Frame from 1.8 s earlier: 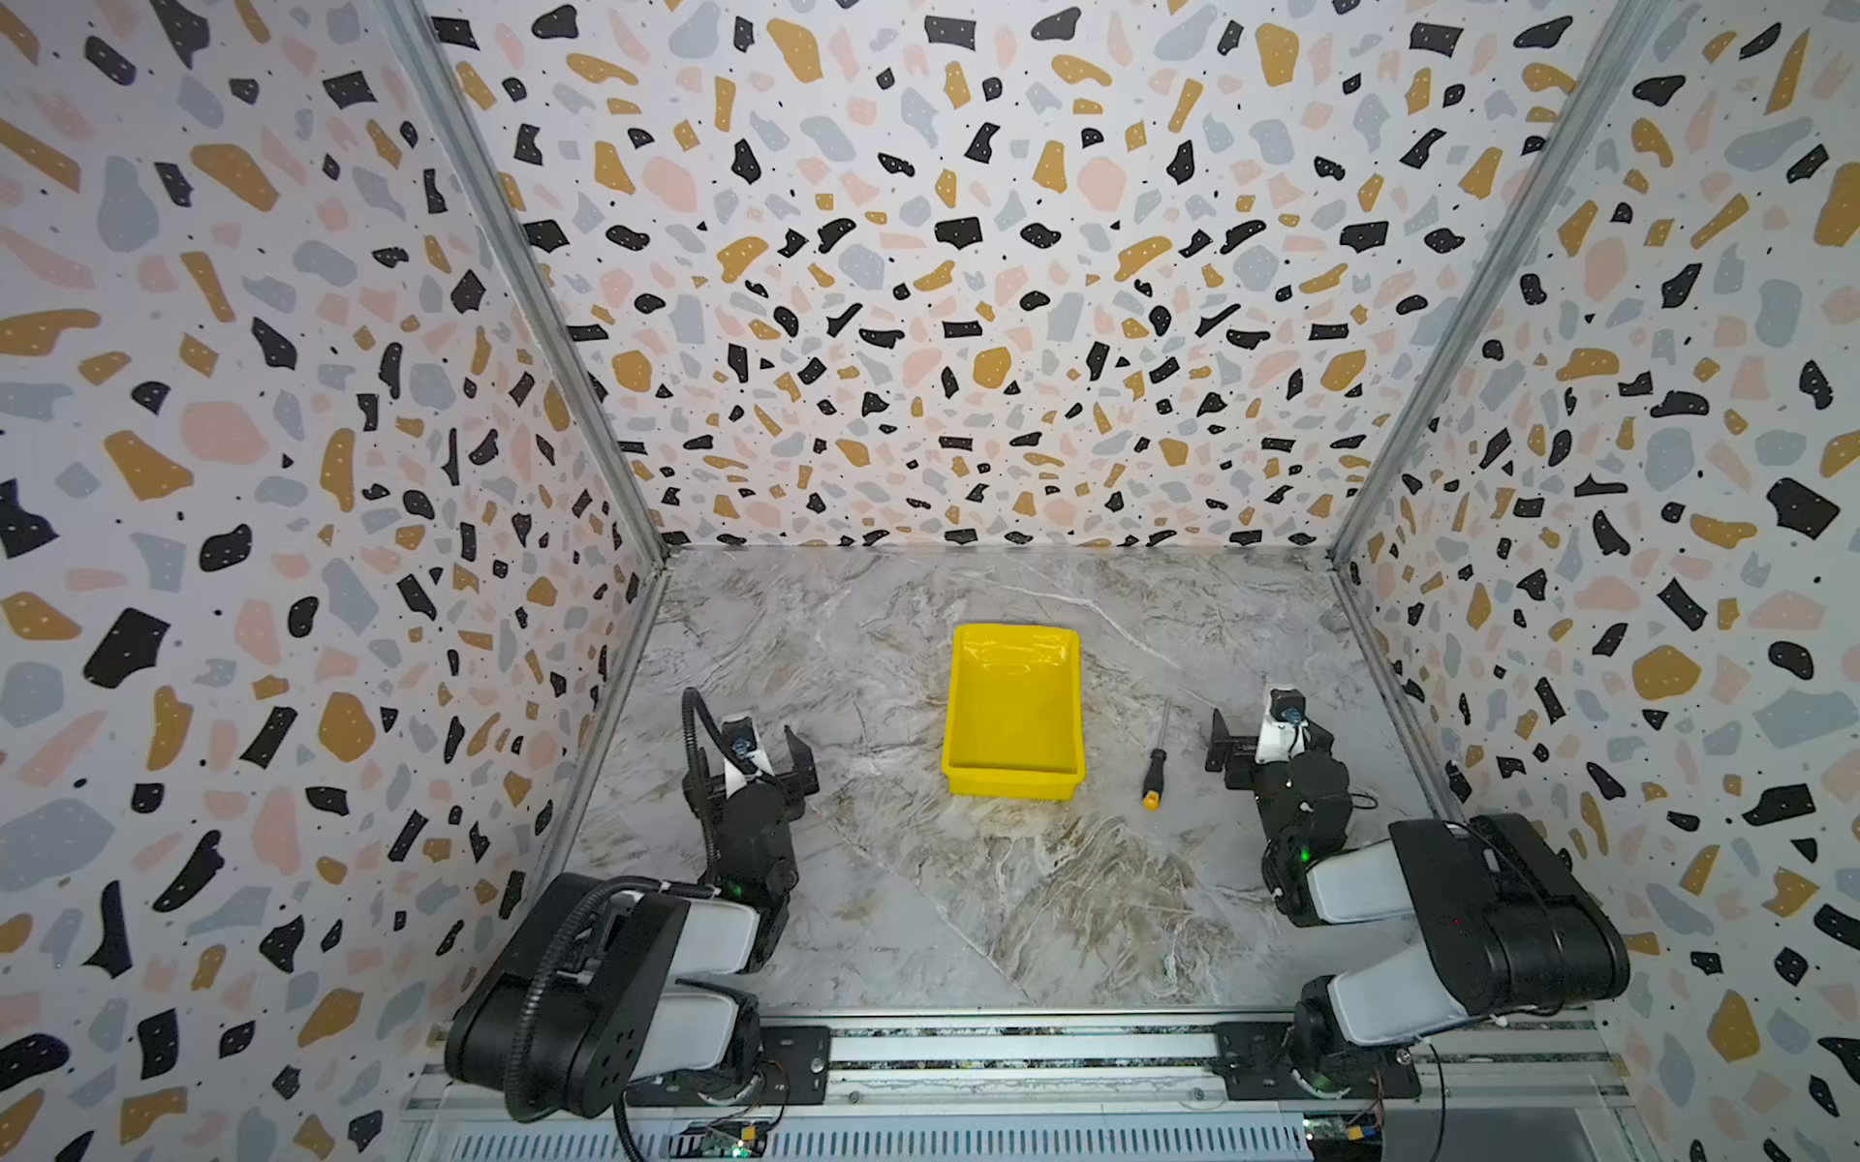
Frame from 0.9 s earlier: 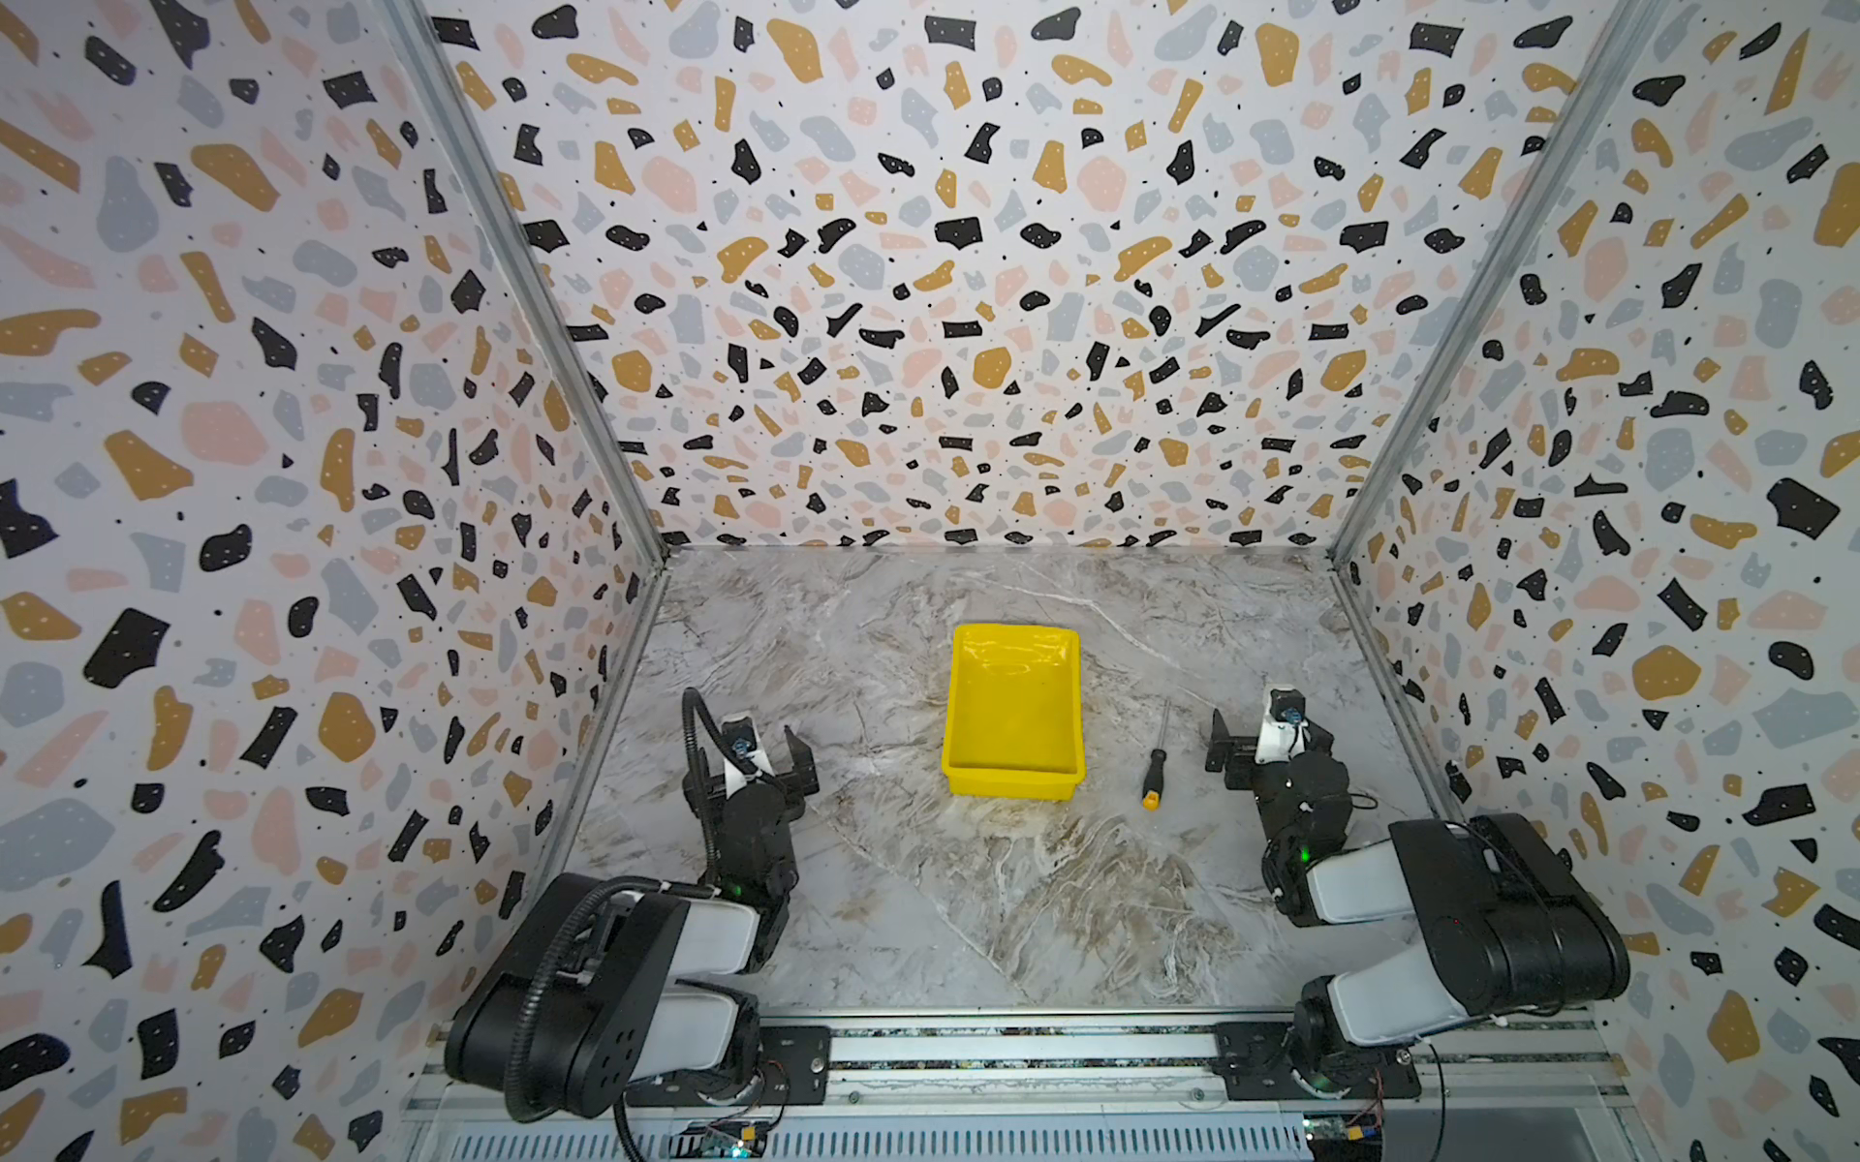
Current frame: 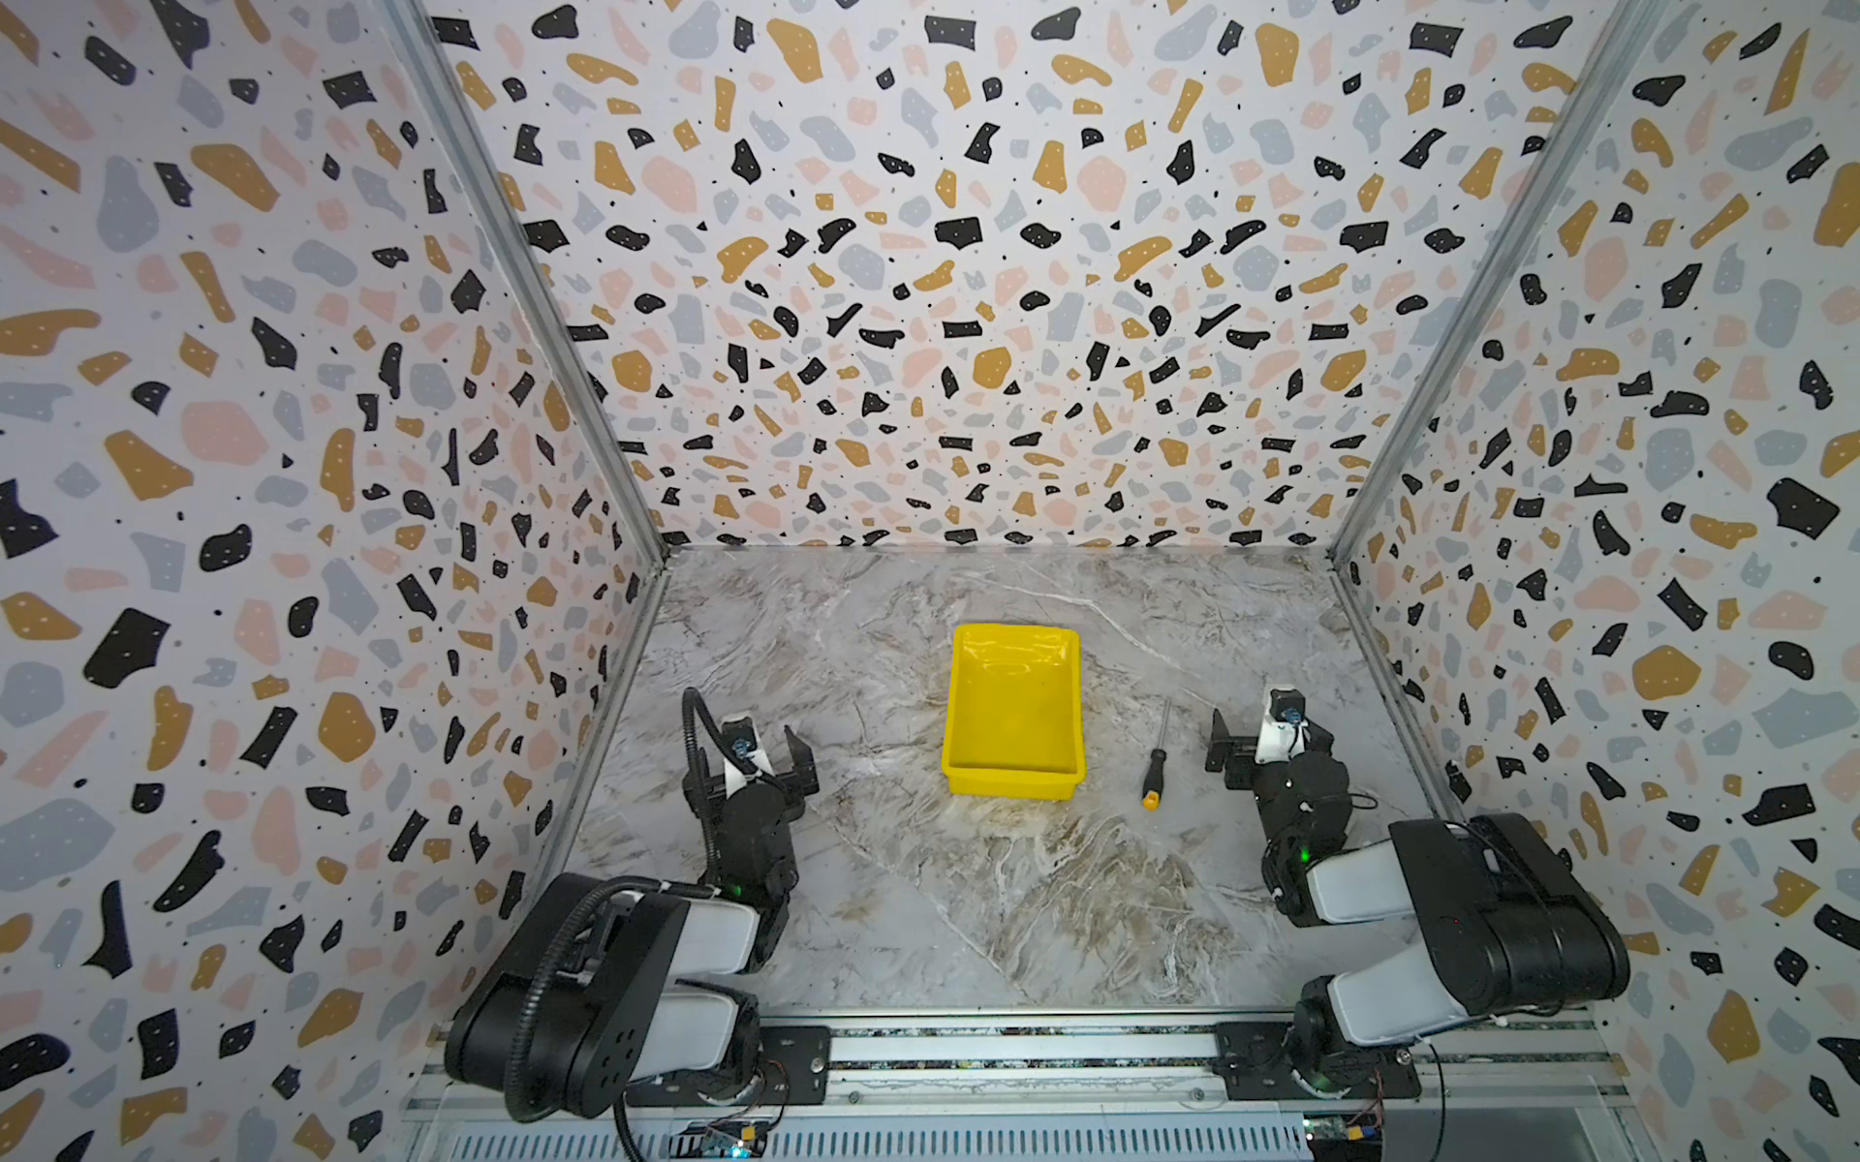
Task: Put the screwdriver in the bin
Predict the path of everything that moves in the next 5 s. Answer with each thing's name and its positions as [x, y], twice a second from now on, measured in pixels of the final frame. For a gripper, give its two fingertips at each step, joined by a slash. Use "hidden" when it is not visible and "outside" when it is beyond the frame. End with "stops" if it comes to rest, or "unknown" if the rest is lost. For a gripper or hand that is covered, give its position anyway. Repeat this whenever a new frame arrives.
left gripper: [697, 747]/[790, 726] [749, 743]/[823, 739] [790, 741]/[849, 749] [740, 778]/[801, 765] [717, 795]/[778, 770] [720, 793]/[781, 770] [724, 788]/[785, 767] [724, 787]/[787, 767] [762, 784]/[833, 776] [798, 777]/[877, 778] [781, 781]/[866, 771]
right gripper: [1218, 709]/[1305, 715] [1210, 744]/[1281, 747] [1203, 768]/[1261, 771] [1214, 764]/[1266, 772] [1231, 753]/[1272, 757] [1136, 771]/[1176, 769] [1141, 784]/[1171, 781] [1140, 784]/[1167, 781] [1141, 784]/[1162, 781] [1147, 786]/[1164, 783] [1098, 752]/[1115, 751]

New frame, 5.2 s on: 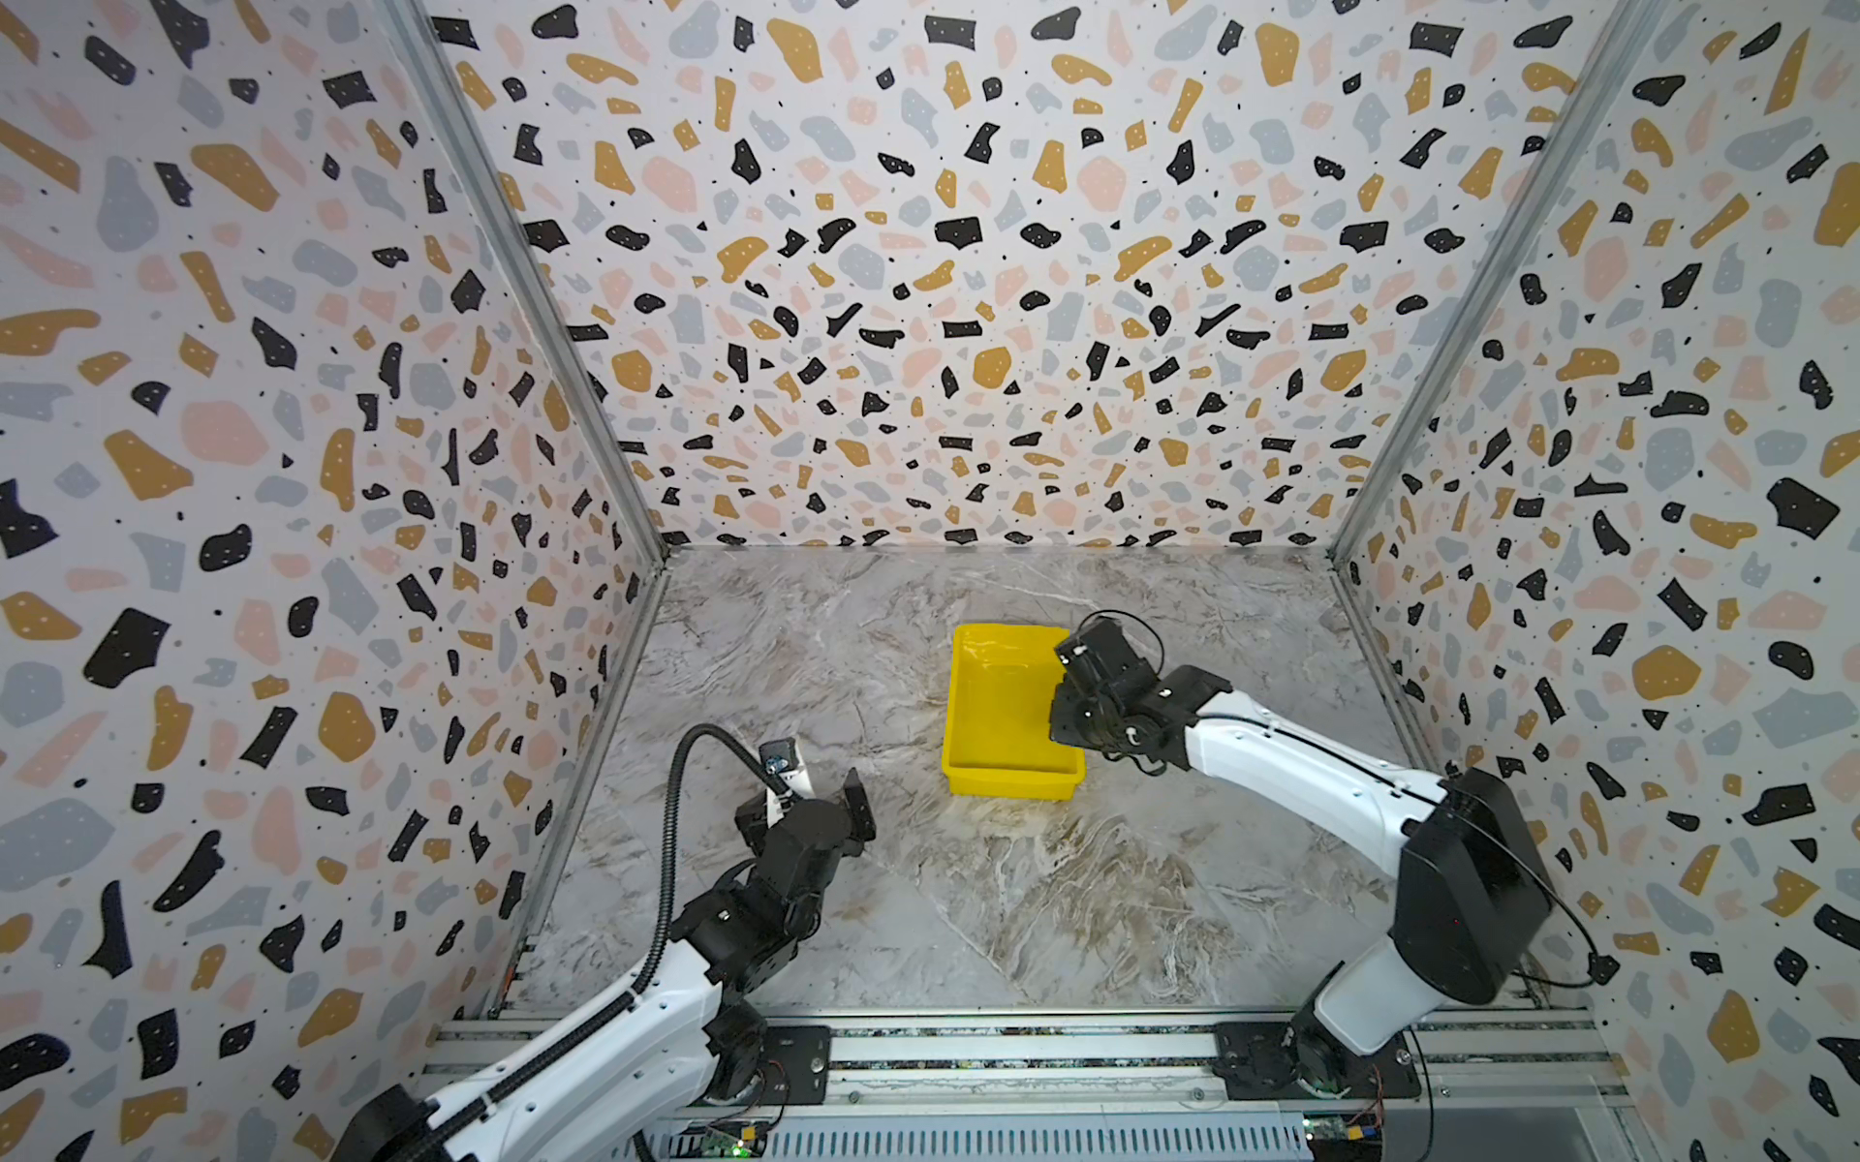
left gripper: [767, 787]/[854, 770] [759, 784]/[846, 764] [759, 784]/[846, 764] [759, 784]/[846, 764] [759, 784]/[846, 764] [759, 784]/[846, 767] [759, 784]/[846, 769] [759, 784]/[846, 770] [758, 783]/[845, 768] [751, 760]/[841, 738] [725, 751]/[809, 730]
right gripper: [1058, 726]/[1075, 726] [976, 744]/[994, 744] [968, 741]/[985, 741] [961, 739]/[992, 741] [1008, 713]/[1048, 714] [1136, 747]/[1206, 747] [1202, 708]/[1286, 713] [1210, 721]/[1297, 718] stops

